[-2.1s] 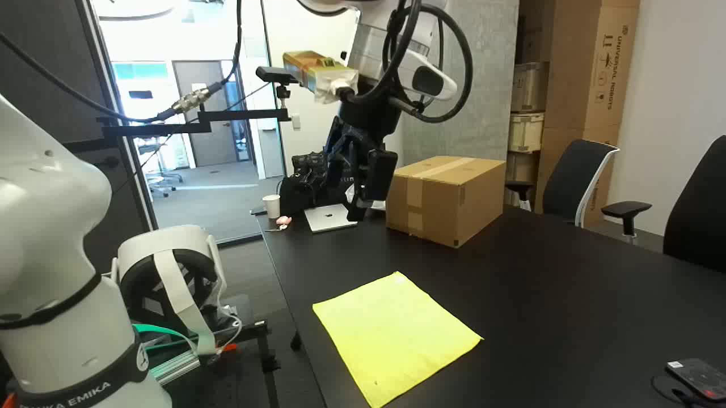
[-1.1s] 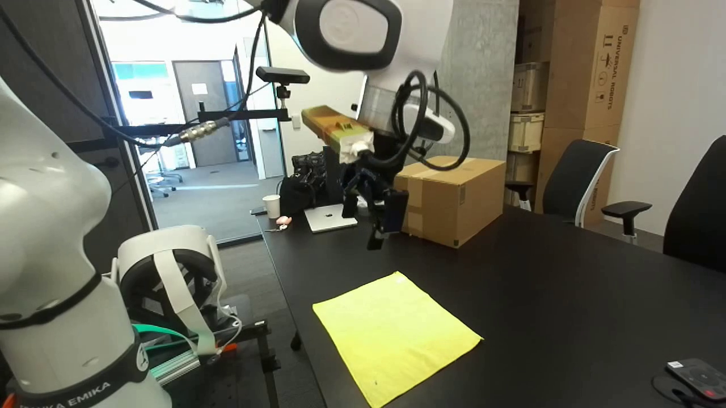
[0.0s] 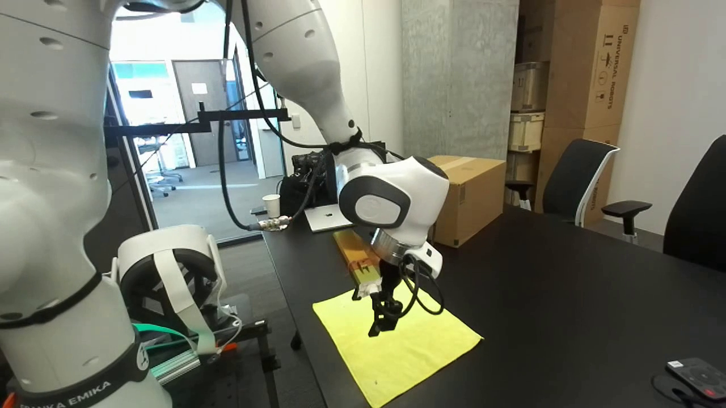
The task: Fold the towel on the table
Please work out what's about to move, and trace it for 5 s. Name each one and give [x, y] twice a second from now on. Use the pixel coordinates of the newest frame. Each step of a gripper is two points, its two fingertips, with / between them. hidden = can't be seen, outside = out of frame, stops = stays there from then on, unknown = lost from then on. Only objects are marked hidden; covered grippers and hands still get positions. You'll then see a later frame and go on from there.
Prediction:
gripper: [373, 335]/[356, 302] [368, 372]/[354, 335] [373, 384]/[357, 347] [386, 403]/[367, 364] outside/[377, 369] outside/[377, 371] [391, 398]/[372, 361] [388, 398]/[369, 361] [374, 398]/[356, 360] [370, 392]/[353, 358] [379, 384]/[372, 370]

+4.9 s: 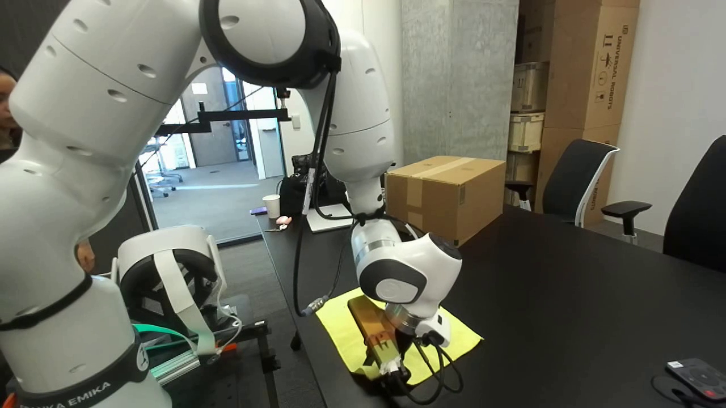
yellow towel: [395, 331] [396, 329] [398, 327] [402, 321] [407, 316] [411, 314] stops
gripper: [376, 386]/[367, 367] [384, 377]/[383, 375] [390, 368]/[389, 366] [414, 336]/[414, 334] [440, 321]/[440, 320] [452, 313]/[451, 311] [478, 300]/[469, 283] [450, 318]/[438, 289] [391, 333]/[381, 305] [364, 337]/[352, 310] [366, 336]/[352, 311]

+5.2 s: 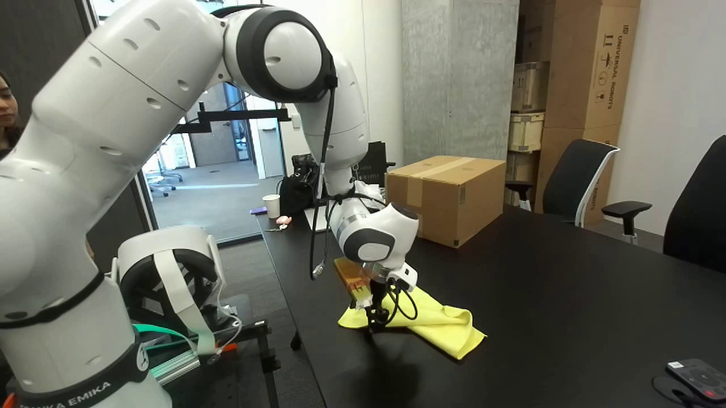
gripper: [368, 335]/[353, 310] [368, 329]/[354, 304] [366, 326]/[355, 307] [361, 321]/[358, 316] [364, 309]/[363, 307] [372, 292]/[371, 290] [382, 268]/[381, 266] [390, 268]/[386, 265] [402, 252]/[387, 244] [407, 277]/[387, 263] [381, 291]/[366, 270]

